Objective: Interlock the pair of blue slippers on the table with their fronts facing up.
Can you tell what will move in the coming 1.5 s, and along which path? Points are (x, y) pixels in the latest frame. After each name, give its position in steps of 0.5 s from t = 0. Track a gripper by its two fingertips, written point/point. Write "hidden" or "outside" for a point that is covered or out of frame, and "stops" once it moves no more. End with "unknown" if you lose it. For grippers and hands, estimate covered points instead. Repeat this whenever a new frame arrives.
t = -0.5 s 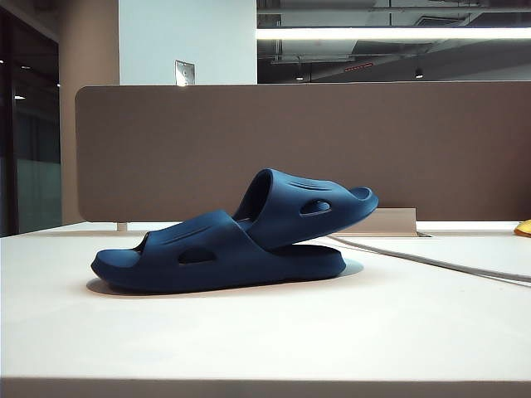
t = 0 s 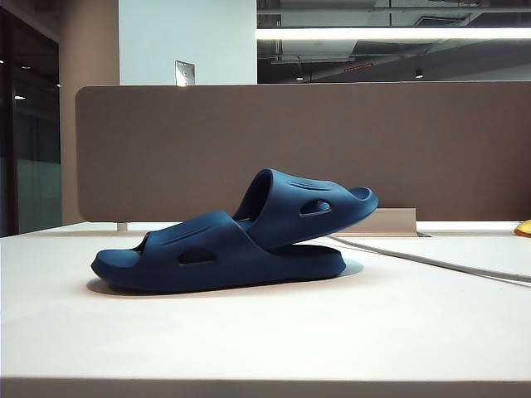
robot's left gripper: outside/(2, 216) (2, 217)/(5, 216) outside outside

